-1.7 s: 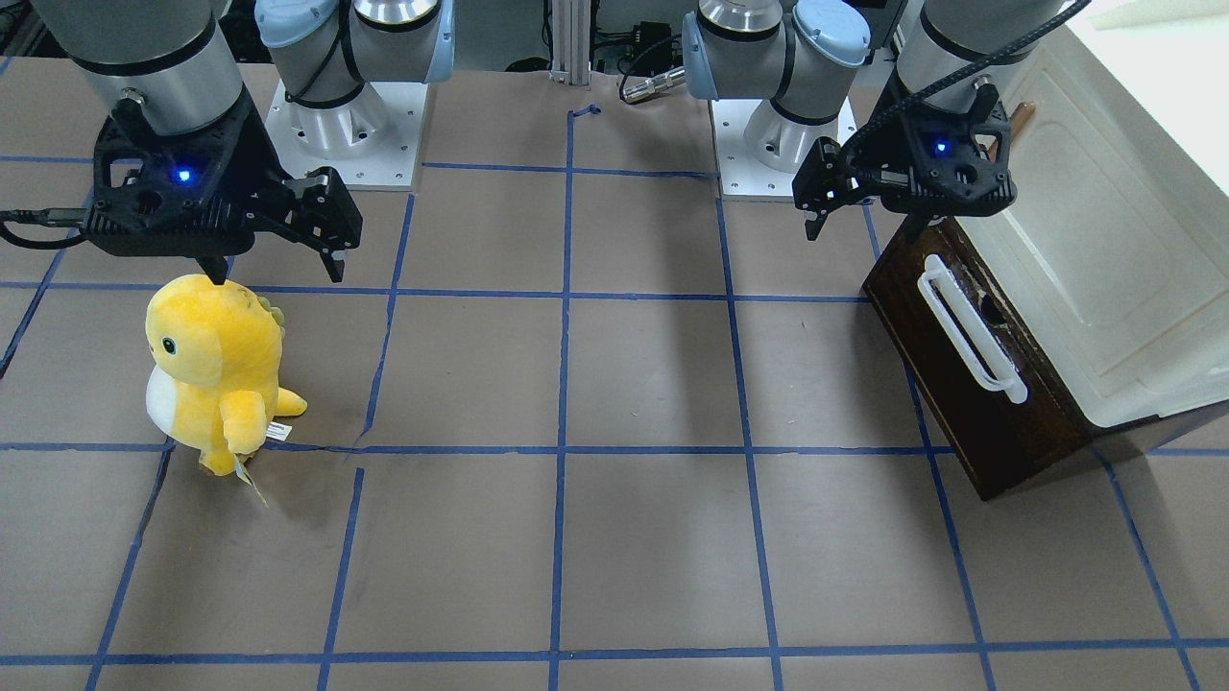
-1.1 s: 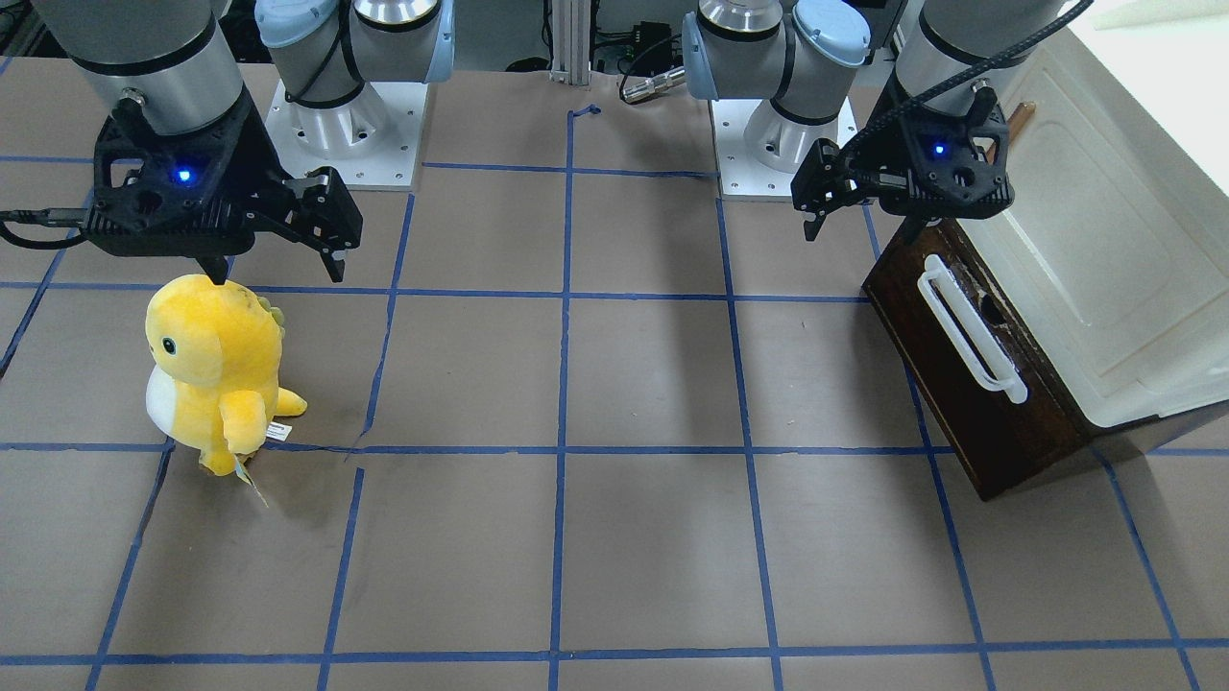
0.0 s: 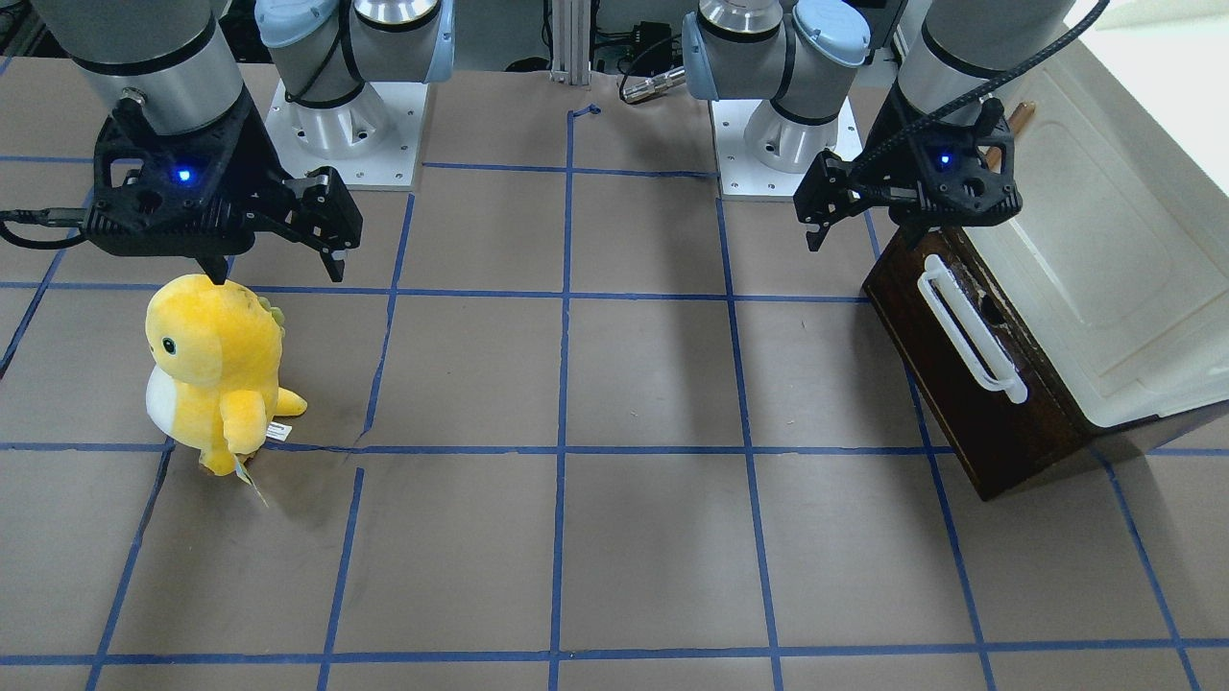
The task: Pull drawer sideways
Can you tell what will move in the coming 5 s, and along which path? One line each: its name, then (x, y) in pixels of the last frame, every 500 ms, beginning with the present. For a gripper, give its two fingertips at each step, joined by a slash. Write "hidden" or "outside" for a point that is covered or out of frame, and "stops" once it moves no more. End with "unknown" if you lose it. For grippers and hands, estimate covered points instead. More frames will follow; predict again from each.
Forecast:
robot's left gripper: (902, 245)/(815, 247) (909, 249)/(825, 253) (910, 250)/(826, 256) (908, 264)/(828, 280) (887, 305)/(811, 335) (899, 326)/(827, 364) (914, 336)/(847, 375) (946, 349)/(879, 387) (972, 350)/(907, 387) (982, 347)/(925, 384) (980, 344)/(934, 375)

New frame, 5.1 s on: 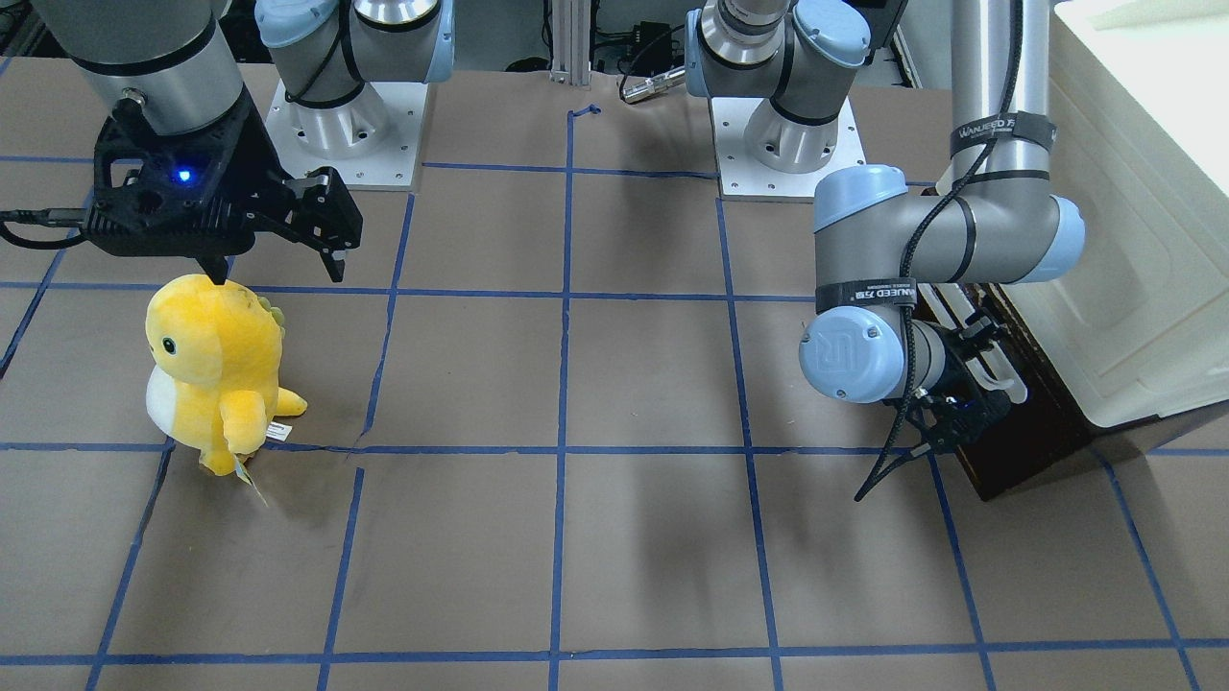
robot's left gripper: (983, 341)/(937, 373) (986, 340)/(941, 374) (978, 334)/(933, 369) (972, 332)/(932, 362) (969, 330)/(933, 357) (968, 329)/(932, 356) (967, 331)/(931, 358) (964, 330)/(937, 350) (968, 325)/(942, 344) (967, 328)/(948, 343) (964, 333)/(952, 342)

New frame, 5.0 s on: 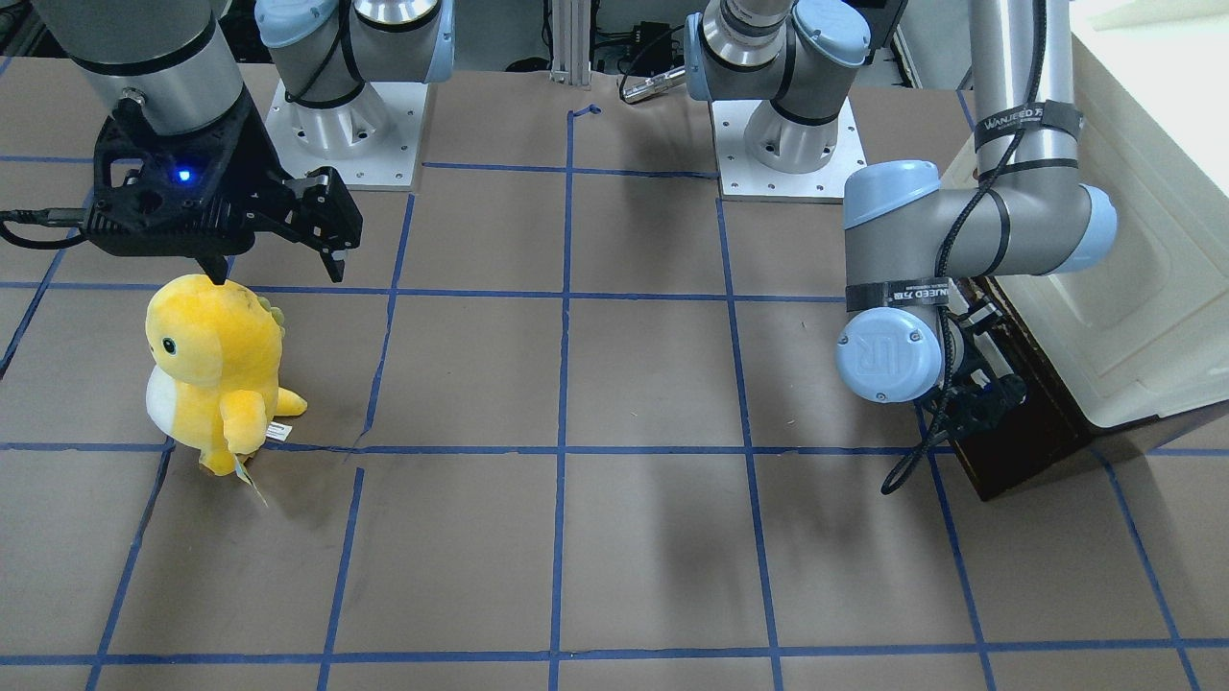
dark wooden drawer with white handle: (1045, 336) (1039, 337) (1034, 337) (1029, 339) (1024, 340) (1016, 342) (1009, 343) (1003, 345) (996, 346) (987, 348) (977, 350)
robot's left gripper: (964, 333)/(952, 341) (962, 333)/(950, 342) (953, 335)/(941, 344) (945, 335)/(933, 344) (942, 334)/(930, 343) (934, 336)/(922, 345) (925, 337)/(914, 345) (916, 337)/(905, 346) (912, 341)/(901, 350) (901, 346)/(890, 355) (890, 349)/(878, 358)

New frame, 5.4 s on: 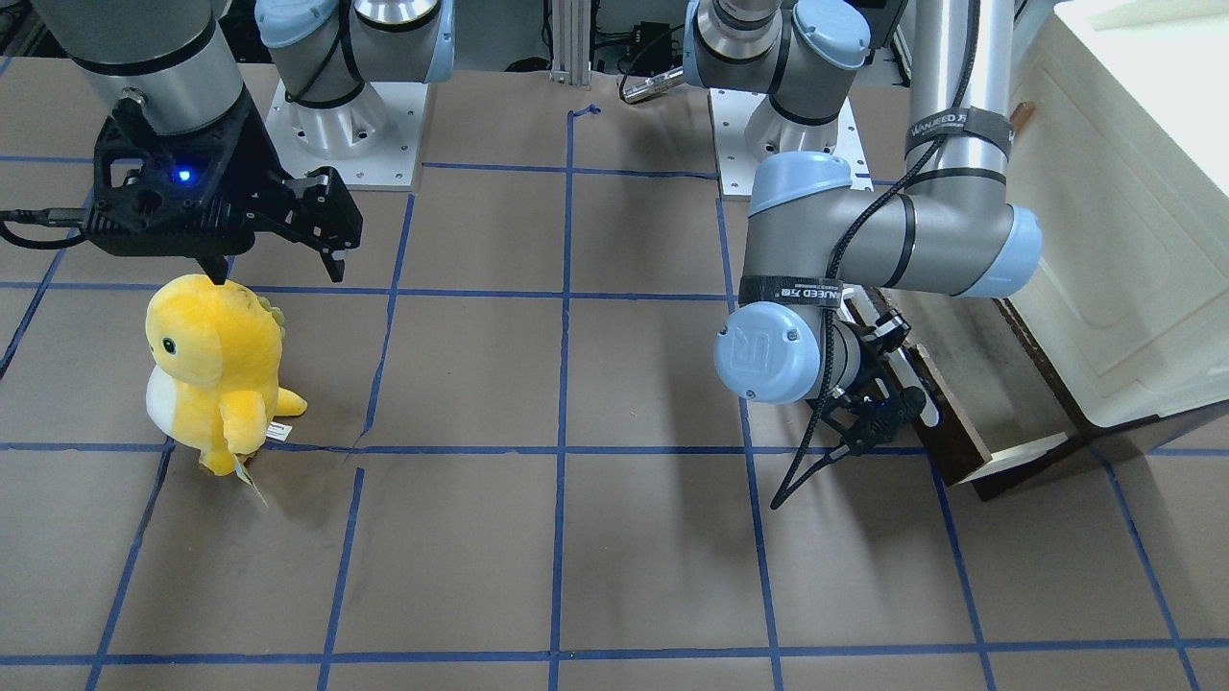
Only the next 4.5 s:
dark wooden drawer with white handle: (970, 351) (958, 354) (946, 356) (934, 359) stops
robot's left gripper: (879, 354)/(868, 363) (862, 358)/(851, 367) (852, 361)/(840, 370) (841, 363)/(827, 374) (854, 339)/(797, 384) (855, 328)/(781, 374) (845, 308)/(757, 329) (886, 269)/(791, 266) (898, 260)/(804, 251) (901, 253)/(806, 244)

